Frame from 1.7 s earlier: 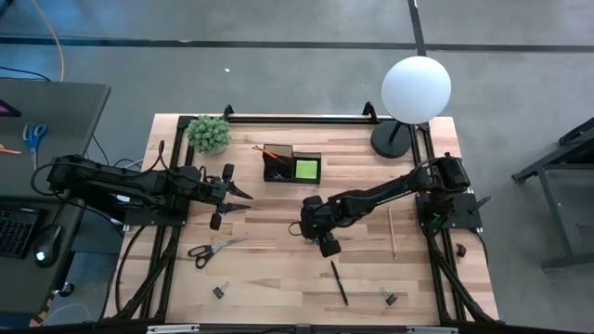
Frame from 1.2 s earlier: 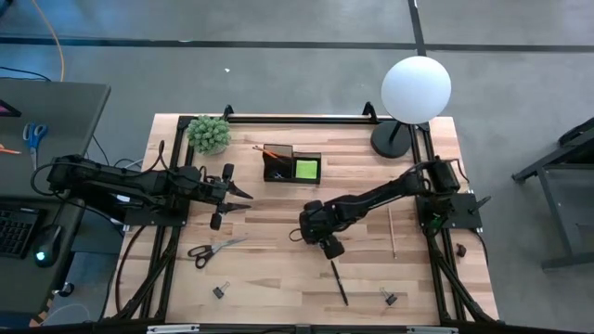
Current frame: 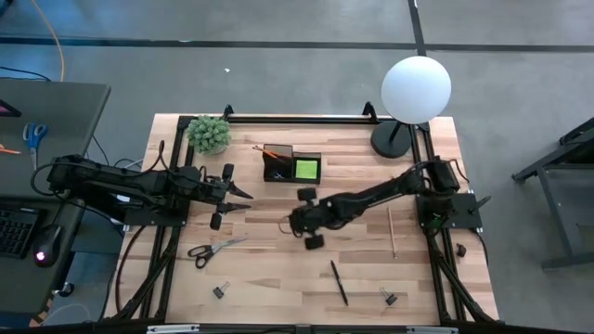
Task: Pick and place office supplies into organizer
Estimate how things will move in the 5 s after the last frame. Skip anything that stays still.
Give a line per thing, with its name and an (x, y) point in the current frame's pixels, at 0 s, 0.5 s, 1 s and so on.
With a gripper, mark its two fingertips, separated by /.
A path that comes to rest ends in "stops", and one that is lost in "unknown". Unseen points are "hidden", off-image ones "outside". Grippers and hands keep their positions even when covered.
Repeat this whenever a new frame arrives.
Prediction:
robot's left gripper: (253, 199)/(252, 206) (253, 199)/(252, 206) (253, 199)/(251, 206) (253, 199)/(251, 206) (253, 199)/(251, 206) (253, 199)/(252, 206) (251, 208)/(249, 215) (247, 223)/(243, 230) stops
robot's right gripper: (297, 221)/(297, 218) (274, 176)/(275, 172) (276, 175)/(277, 167) (277, 193)/(278, 183) (309, 240)/(310, 233) (330, 268)/(332, 262) (331, 298)/(335, 294) (344, 307)/(347, 302) (380, 309)/(383, 304) (385, 304)/(393, 292) (387, 299)/(396, 285)

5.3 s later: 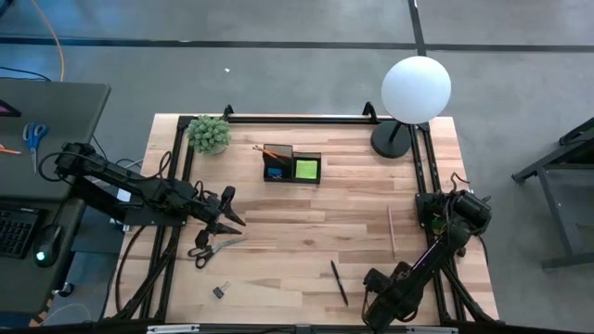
robot's right gripper: (388, 299)/(397, 285) (389, 298)/(398, 284) (392, 297)/(401, 284) (387, 303)/(397, 289) (373, 300)/(385, 287) (378, 305)/(389, 291) (376, 307)/(387, 294) (379, 308)/(385, 299) (343, 282)/(348, 273) (287, 203)/(290, 195) (275, 168)/(279, 160)

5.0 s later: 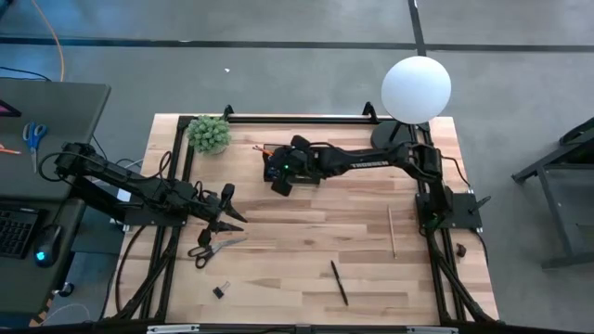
robot's left gripper: (247, 223)/(244, 230) (246, 225)/(243, 231) (247, 221)/(244, 228) (248, 215)/(247, 221) (250, 214)/(248, 220) (246, 217)/(247, 224) (220, 256)/(222, 262) (209, 269)/(214, 282) (217, 277)/(229, 292) (210, 289)/(220, 302) (213, 285)/(221, 297)
robot's right gripper: (275, 168)/(279, 160) (275, 172)/(281, 160) (274, 203)/(277, 191) (260, 223)/(261, 214) (265, 215)/(264, 207) (284, 207)/(283, 203) (303, 199)/(304, 197) (316, 194)/(316, 192) (312, 191)/(312, 188) (312, 196)/(312, 193) (312, 201)/(313, 198)

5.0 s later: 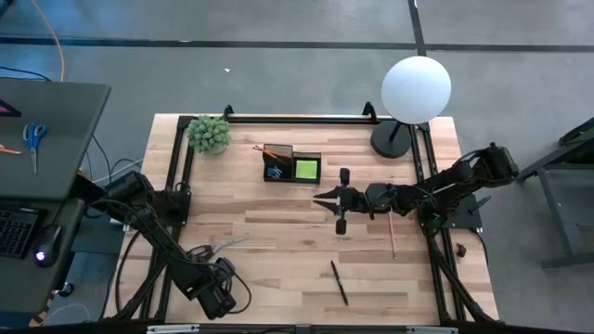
robot's left gripper: (213, 285)/(221, 297) (211, 285)/(218, 298) (215, 286)/(218, 293) (243, 258)/(244, 265) (270, 189)/(270, 198) (272, 158)/(275, 168) (255, 169)/(257, 185) (234, 215)/(234, 227) (242, 242)/(242, 251) (260, 245)/(259, 251) (251, 254)/(251, 258)
robot's right gripper: (312, 201)/(313, 198) (312, 201)/(313, 198) (312, 201)/(313, 198) (313, 200)/(313, 197) (314, 201)/(314, 198) (314, 201)/(314, 199) (314, 202)/(314, 200) (316, 203)/(316, 201) (318, 176)/(319, 175) (316, 153)/(321, 148) (319, 153)/(325, 148)

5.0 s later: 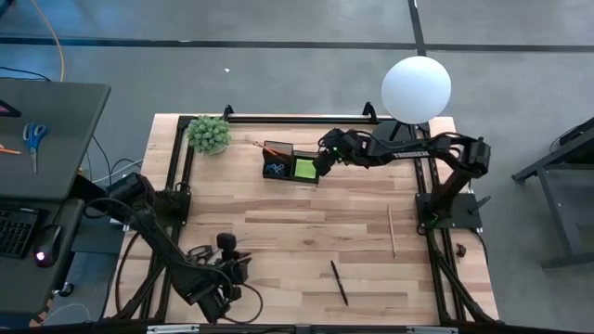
blue binder clip: (273, 169) (278, 171) (281, 174) (279, 179) (278, 187) (277, 193) stops
black binder clip: (276, 168) (280, 169) (284, 172) (282, 178) (281, 185) (280, 191) stops
black binder clip: (278, 168) (282, 169) (286, 172) (284, 177) (283, 185) (282, 190) stops
black desk organizer: (291, 163) (295, 164) (298, 165) (296, 171) (295, 177) (294, 183) stops
robot's right gripper: (319, 153)/(325, 148) (320, 153)/(326, 148) (318, 158)/(323, 154) (317, 163)/(322, 159) (316, 170)/(321, 166) (314, 175)/(319, 171) (316, 173)/(321, 168) (315, 171)/(316, 164) (312, 171)/(312, 163) (312, 173)/(313, 166) (313, 172)/(313, 171)

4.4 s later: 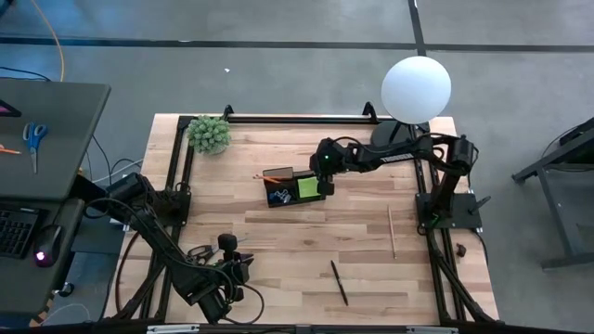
robot's right gripper: (312, 173)/(312, 166) (312, 172)/(313, 169) (313, 172)/(313, 172) (313, 174)/(313, 173) (313, 174)/(313, 174) (313, 174)/(313, 174) (313, 175)/(313, 173) (312, 177)/(312, 174) (312, 176)/(312, 172) (312, 179)/(312, 172) (307, 199)/(307, 192)

